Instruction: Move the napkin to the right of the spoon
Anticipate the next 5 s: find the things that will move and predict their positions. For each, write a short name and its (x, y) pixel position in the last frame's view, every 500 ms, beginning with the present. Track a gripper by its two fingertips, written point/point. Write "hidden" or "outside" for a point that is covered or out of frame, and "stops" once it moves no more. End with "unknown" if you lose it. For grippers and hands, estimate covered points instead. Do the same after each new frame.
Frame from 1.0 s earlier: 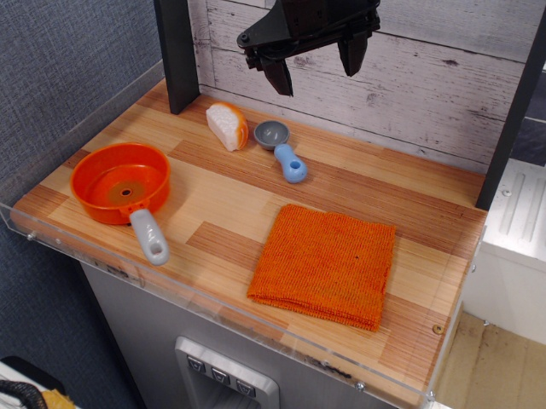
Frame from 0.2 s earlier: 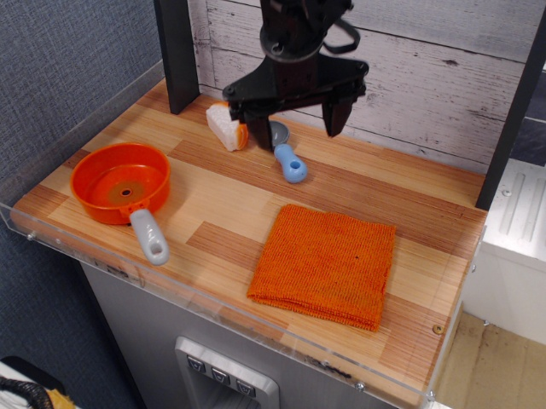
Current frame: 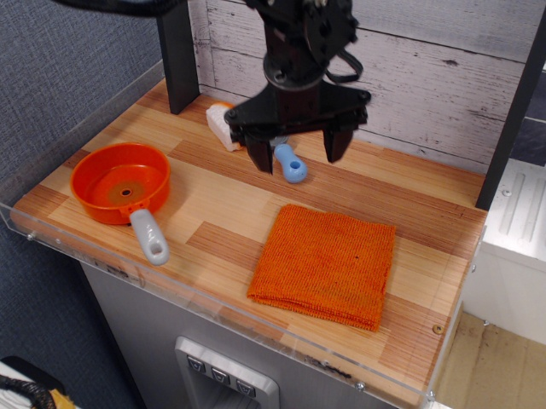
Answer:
orange napkin: (325, 266) (325, 266) (325, 266) (338, 250) (352, 226) (370, 204) (381, 190) (382, 189) (383, 198) stops
black robot gripper: (266, 173)/(334, 163) (265, 235)/(334, 230) (266, 273)/(331, 273) (281, 255)/(345, 256) (297, 232)/(358, 232) (315, 208)/(375, 208) (328, 194)/(386, 194) (328, 194)/(386, 191) (331, 188)/(394, 181) (351, 143)/(418, 131) (377, 90)/(449, 72)

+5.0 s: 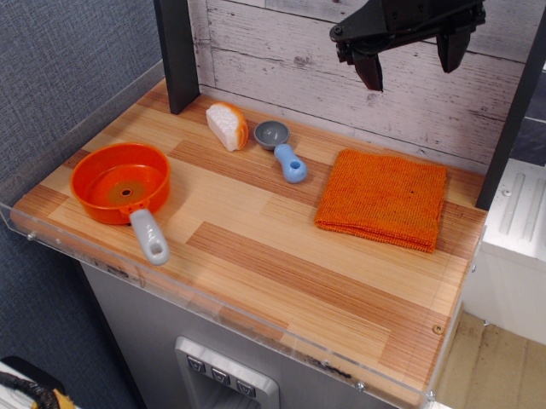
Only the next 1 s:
black robot gripper: (377, 90)/(449, 72) (360, 79)/(432, 60) (337, 65)/(410, 44)

